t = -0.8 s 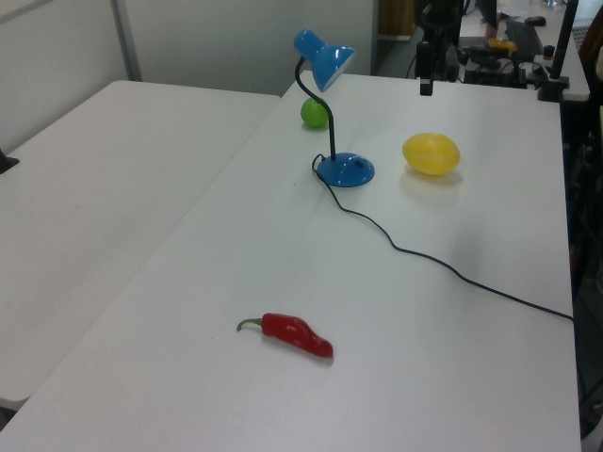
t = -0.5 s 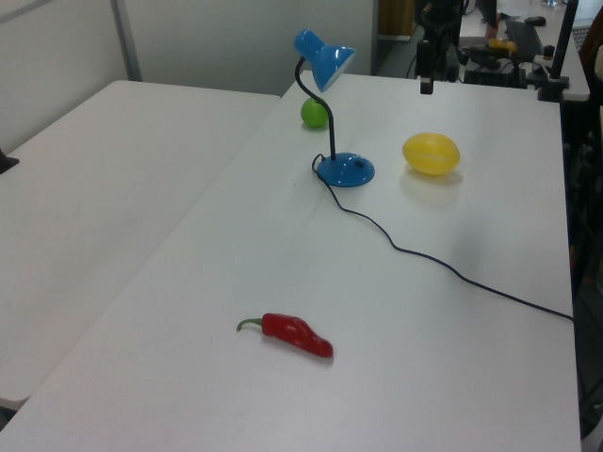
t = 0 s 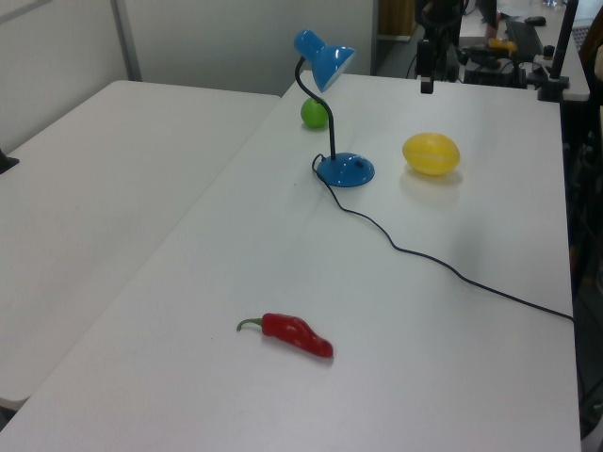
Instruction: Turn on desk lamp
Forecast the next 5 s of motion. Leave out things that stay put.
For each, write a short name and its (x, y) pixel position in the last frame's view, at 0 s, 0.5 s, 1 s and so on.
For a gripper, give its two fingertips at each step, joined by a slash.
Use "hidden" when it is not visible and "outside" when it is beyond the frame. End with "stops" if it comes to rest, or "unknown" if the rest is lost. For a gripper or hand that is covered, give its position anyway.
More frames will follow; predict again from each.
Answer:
gripper: (439, 71)/(427, 92) (438, 72)/(428, 93) (438, 74)/(428, 94) (433, 87)/(432, 93) (433, 90)/(433, 90) (433, 99)/(432, 99) (424, 116)/(424, 116) (402, 137)/(402, 137) (377, 153)/(377, 153) (367, 153)/(366, 153) (361, 157)/(361, 157)

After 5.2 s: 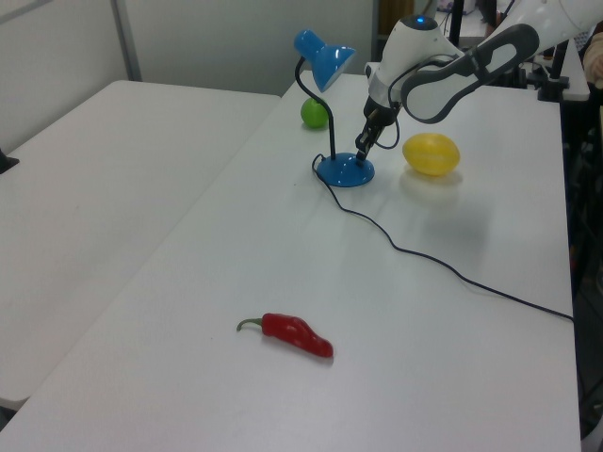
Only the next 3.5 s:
gripper: (361, 158)/(361, 158) (359, 160)/(359, 160) (359, 160)/(358, 160) (357, 158)/(357, 158) (366, 152)/(366, 152) (391, 144)/(391, 144) (416, 113)/(416, 113) (437, 87)/(437, 87)

